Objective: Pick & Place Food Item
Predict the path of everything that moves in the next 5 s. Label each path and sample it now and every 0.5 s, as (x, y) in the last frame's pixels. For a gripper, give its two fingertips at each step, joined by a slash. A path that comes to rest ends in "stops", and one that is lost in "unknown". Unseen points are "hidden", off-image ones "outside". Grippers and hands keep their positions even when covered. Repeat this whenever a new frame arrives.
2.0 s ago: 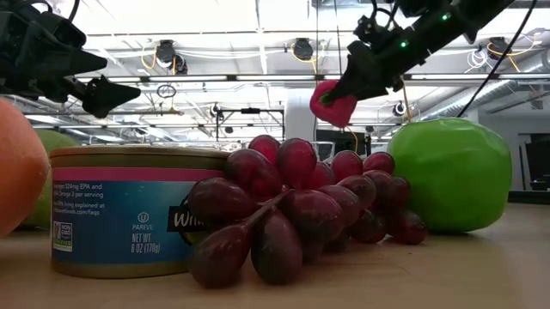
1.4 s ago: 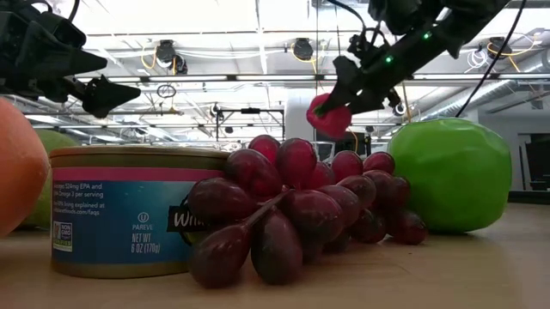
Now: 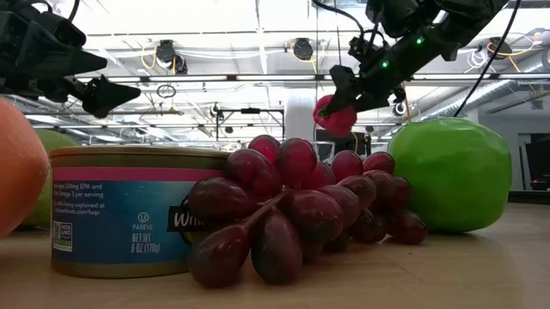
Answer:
red strawberry: (335, 115) (347, 118) (331, 119) (315, 108) (304, 108) hidden hidden hidden hidden hidden hidden
robot's right gripper: (331, 109)/(350, 111) (343, 113)/(363, 111) (335, 114)/(354, 114) (315, 101)/(328, 108) (309, 97)/(324, 105) (274, 117)/(289, 122) (271, 146)/(289, 146) (275, 148)/(294, 147) (299, 95)/(314, 99) (357, 40)/(355, 65) (489, 5)/(430, 61)

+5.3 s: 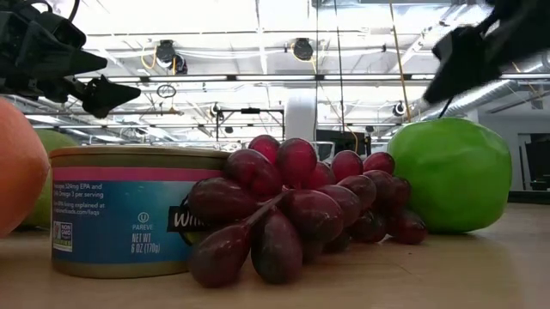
green apple: (449, 175) (412, 175) (405, 176) (429, 174) (429, 174) (429, 174) (429, 176) (430, 178) (431, 179) (429, 178) (408, 163)
robot's right gripper: (486, 31)/(426, 82) (415, 141)/(392, 153) (435, 180)/(413, 187) (429, 98)/(407, 120) (422, 95)/(401, 112) (445, 129)/(414, 148) (460, 101)/(401, 132) (491, 115)/(417, 146) (470, 133)/(403, 156) (460, 143)/(407, 159) (453, 93)/(403, 124)

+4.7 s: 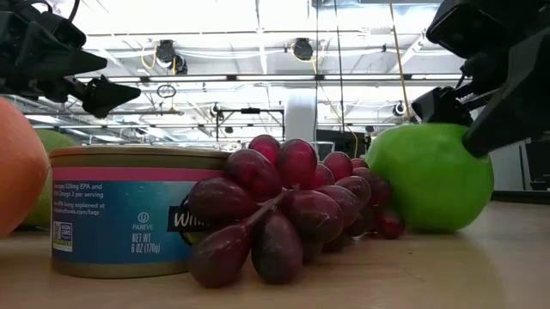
green apple: (429, 178) (394, 153) (358, 127) (323, 102) (309, 108) (294, 113) hidden (288, 149) hidden (311, 164) hidden
robot's right gripper: (459, 132)/(407, 151) (448, 69)/(400, 107) (394, 62)/(367, 96) (336, 69)/(327, 96) (299, 78)/(302, 96) (293, 92)/(302, 105) (294, 133)/(308, 140) (292, 143)/(305, 149) (299, 150)/(312, 156) (305, 153)/(321, 155) (305, 153)/(322, 156)

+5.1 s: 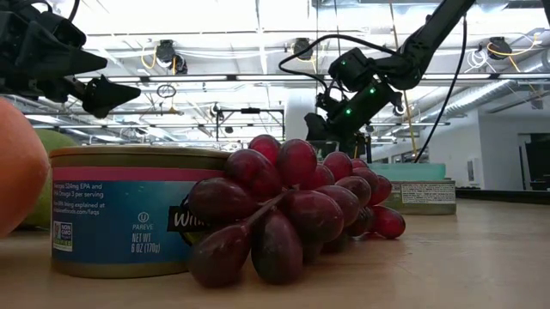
bunch of red grapes: (292, 208) (292, 208) (292, 208) (292, 208) (292, 208) (289, 208) (285, 208) (280, 208) (298, 191) (360, 136) (361, 146)
robot's right gripper: (304, 153)/(323, 156) (300, 146)/(319, 149) (292, 39)/(284, 71) outside outside (368, 187)/(318, 185) (346, 183)/(317, 182) (335, 183)/(324, 182) (338, 112)/(333, 114) (375, 43)/(370, 48) (372, 74)/(371, 76)

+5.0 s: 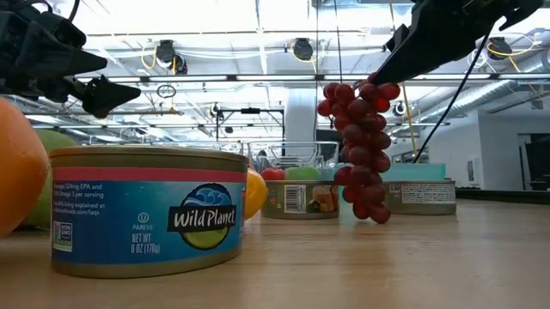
bunch of red grapes: (361, 146) (361, 146) (359, 145) (354, 140) (347, 130) (342, 122) (326, 110) (309, 106) (301, 103) (311, 112) (326, 137)
robot's right gripper: (372, 74)/(371, 76) (372, 73)/(371, 76) (372, 74)/(370, 76) (366, 81)/(365, 81) (361, 78)/(362, 78) (359, 74)/(360, 74) (345, 67)/(347, 68) (326, 62)/(328, 64) (318, 63)/(320, 65) (324, 81)/(327, 81) (339, 108)/(341, 108)

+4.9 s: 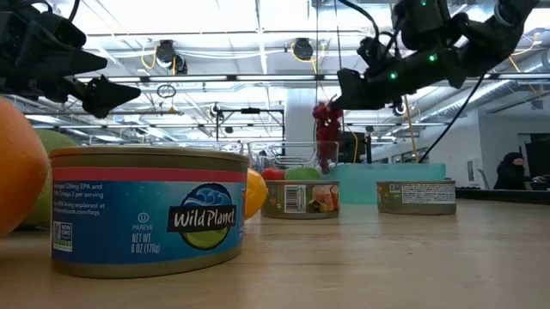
bunch of red grapes: (327, 136) (323, 139) (315, 144) (304, 178) stops
tin can with olive label: (416, 197) (416, 197) (416, 197) (416, 197) (416, 197) (416, 197) (416, 197) (416, 197) (418, 197) (421, 197) (404, 197)
robot's left gripper: (141, 92)/(106, 64) (141, 92)/(106, 64) (141, 92)/(106, 64) (141, 92)/(106, 64) (141, 92)/(106, 64) (141, 92)/(106, 64) (141, 92)/(106, 64) (141, 92)/(106, 64) (143, 84)/(113, 54) (145, 77)/(120, 29) (152, 116)/(150, 79)
robot's right gripper: (336, 105)/(338, 105) (328, 100)/(330, 102) (327, 112)/(329, 113) (320, 119)/(328, 122) (316, 99)/(324, 103) (350, 11)/(343, 29) (428, 109)/(408, 113) (446, 167)/(427, 160) (476, 182)/(448, 179) (496, 185)/(463, 183) (461, 225)/(435, 205)

